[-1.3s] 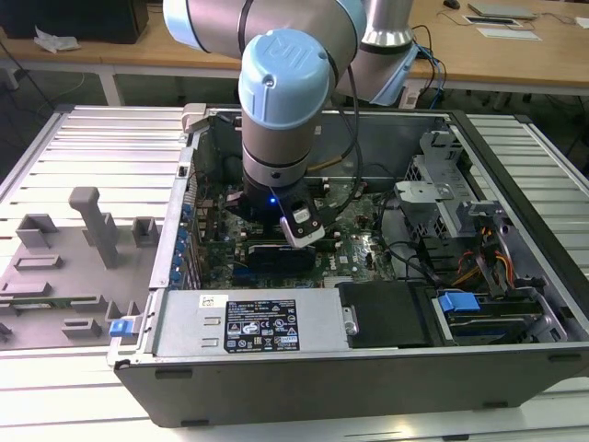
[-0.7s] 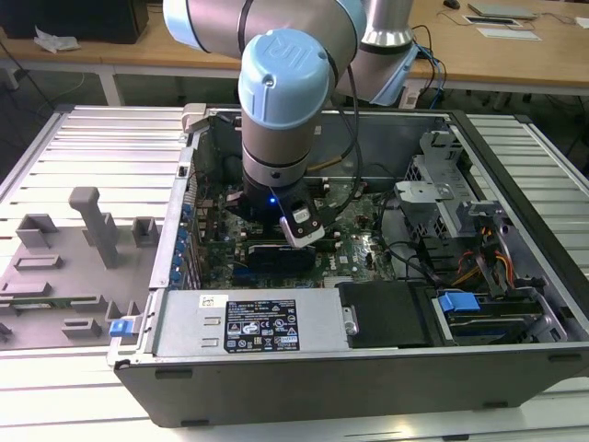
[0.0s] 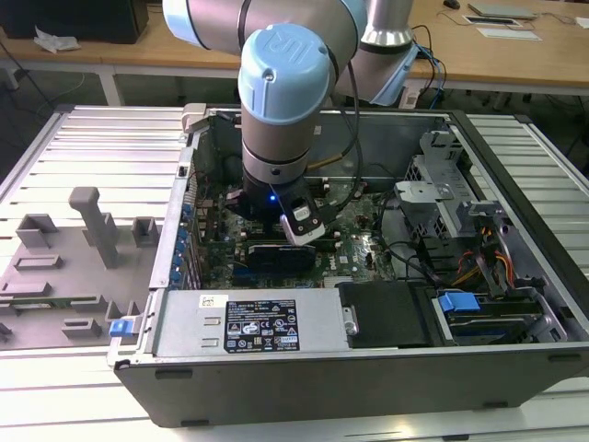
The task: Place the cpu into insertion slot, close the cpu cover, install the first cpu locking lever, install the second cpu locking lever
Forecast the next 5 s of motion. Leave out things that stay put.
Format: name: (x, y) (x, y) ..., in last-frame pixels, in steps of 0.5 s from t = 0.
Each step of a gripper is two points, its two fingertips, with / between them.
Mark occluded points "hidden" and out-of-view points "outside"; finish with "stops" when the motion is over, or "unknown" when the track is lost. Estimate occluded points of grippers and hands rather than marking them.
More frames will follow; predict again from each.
gripper: (269, 227)/(268, 227) (269, 227)/(269, 227) (269, 228)/(269, 228) (269, 229)/(268, 229) (269, 225)/(268, 225) (269, 215)/(269, 215) (270, 217)/(270, 217) (281, 221)/(280, 221) (294, 221)/(294, 221) (298, 219)/(298, 219) (298, 216)/(298, 216)

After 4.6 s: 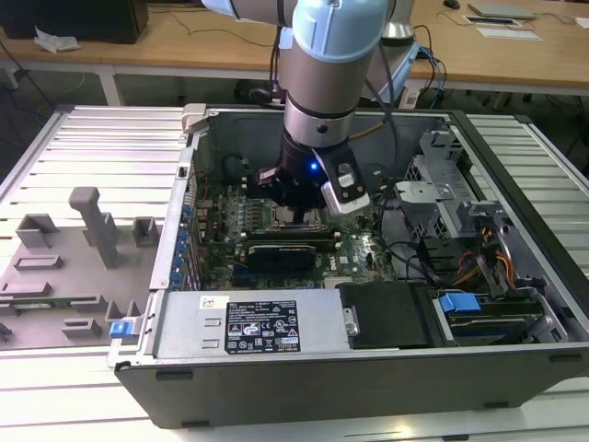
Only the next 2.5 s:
gripper: (298, 218)/(298, 218) (298, 216)/(298, 216) (299, 215)/(298, 215) (300, 211)/(300, 211) (301, 208)/(300, 208) (301, 207)/(300, 207)

